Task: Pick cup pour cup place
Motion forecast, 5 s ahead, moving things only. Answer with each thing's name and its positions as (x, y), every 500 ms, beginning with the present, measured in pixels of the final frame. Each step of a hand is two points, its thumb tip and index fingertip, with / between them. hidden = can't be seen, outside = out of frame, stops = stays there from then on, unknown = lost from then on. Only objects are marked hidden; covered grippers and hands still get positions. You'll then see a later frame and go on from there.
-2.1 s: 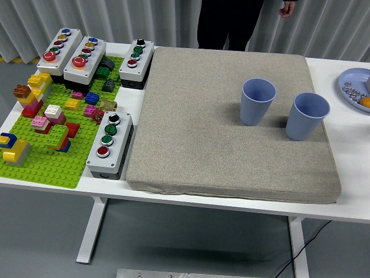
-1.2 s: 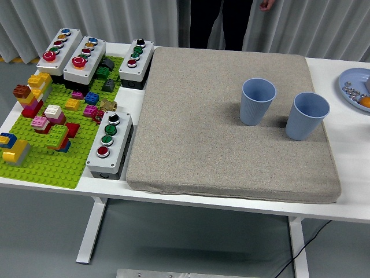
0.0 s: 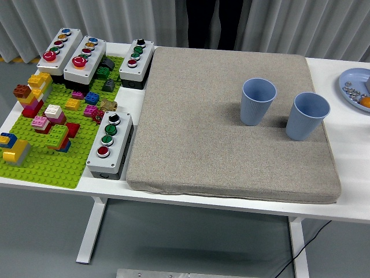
right robot hand: outside outside (355, 121)/(355, 118) (336, 139)/(347, 131) (318, 149)/(347, 126) (309, 149)/(343, 121) (303, 143)/(338, 117) (301, 139)/(336, 113) (302, 134)/(336, 108) (302, 131)/(336, 106) (300, 129)/(334, 104)

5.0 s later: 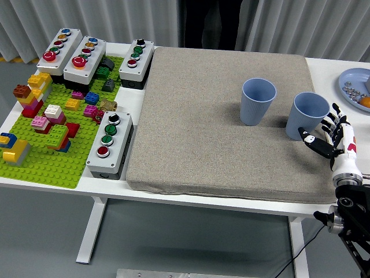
blue plastic cup: (306, 115) (306, 115) (305, 115) (305, 115) (304, 114) (305, 114) (305, 113) (304, 112) (306, 108) (311, 94) (313, 86)
right robot hand: (300, 129)/(334, 104) (297, 127)/(329, 101) (294, 129)/(326, 103) (294, 126)/(326, 101) (292, 126)/(324, 100) (292, 124)/(323, 99) (293, 122)/(322, 99) (292, 121)/(321, 99) (294, 118)/(323, 94) (299, 107)/(328, 79) (302, 100)/(330, 69)

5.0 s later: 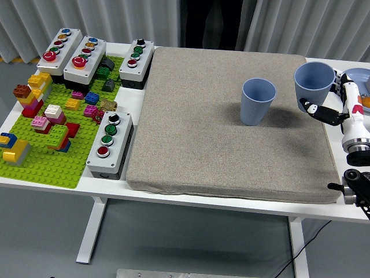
blue plastic cup: (313, 86) (312, 82) (312, 81) (312, 80) (306, 76) (300, 75) (297, 75) (294, 74) (292, 73) (290, 71) (287, 72)
right robot hand: (302, 100)/(330, 69) (303, 98)/(326, 64) (304, 97)/(325, 62) (305, 97)/(323, 60) (300, 94)/(317, 55) (294, 94)/(309, 55) (292, 94)/(304, 54) (289, 93)/(298, 53) (287, 92)/(293, 52) (286, 92)/(291, 51) (284, 92)/(286, 52)

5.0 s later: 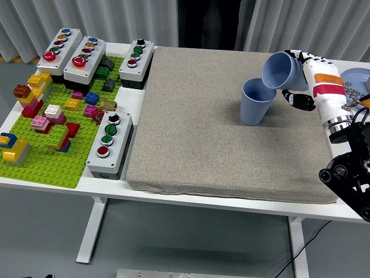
right robot hand: (284, 92)/(286, 52) (283, 92)/(284, 52) (284, 92)/(284, 52) (284, 91)/(282, 52) (284, 91)/(281, 52) (285, 92)/(280, 53) (286, 92)/(280, 54) (288, 91)/(282, 54) (289, 91)/(281, 54) (291, 89)/(282, 52) (291, 89)/(280, 53)

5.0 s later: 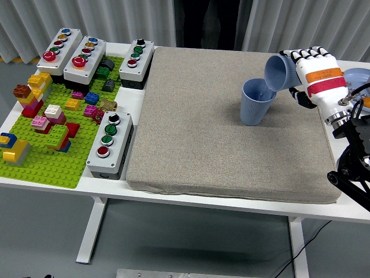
blue plastic cup: (288, 72) (289, 71) (290, 68) (286, 70) (283, 72) (284, 73) (289, 73) (296, 74) (299, 78) (301, 81) (305, 85)
right robot hand: (291, 89)/(280, 53) (293, 87)/(282, 52) (294, 86)/(283, 49) (290, 87)/(279, 51) (288, 89)/(276, 53) (288, 90)/(278, 53) (288, 90)/(289, 53) (288, 88)/(306, 54) (289, 88)/(316, 61) (290, 90)/(320, 68) (294, 94)/(325, 73)

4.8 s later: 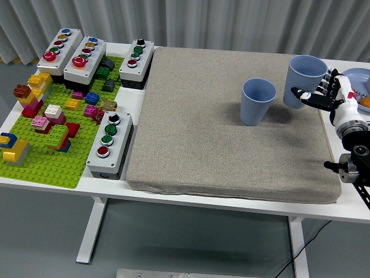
blue plastic cup: (304, 81) (307, 92) (312, 99) (307, 108) stops
right robot hand: (293, 89)/(324, 69) (295, 100)/(325, 79) (300, 108)/(331, 86) (295, 118)/(325, 97) (294, 122)/(323, 101) (295, 120)/(324, 100) (295, 122)/(323, 101) (294, 127)/(325, 105) (297, 131)/(328, 106) (308, 129)/(338, 99) (316, 125)/(347, 93)

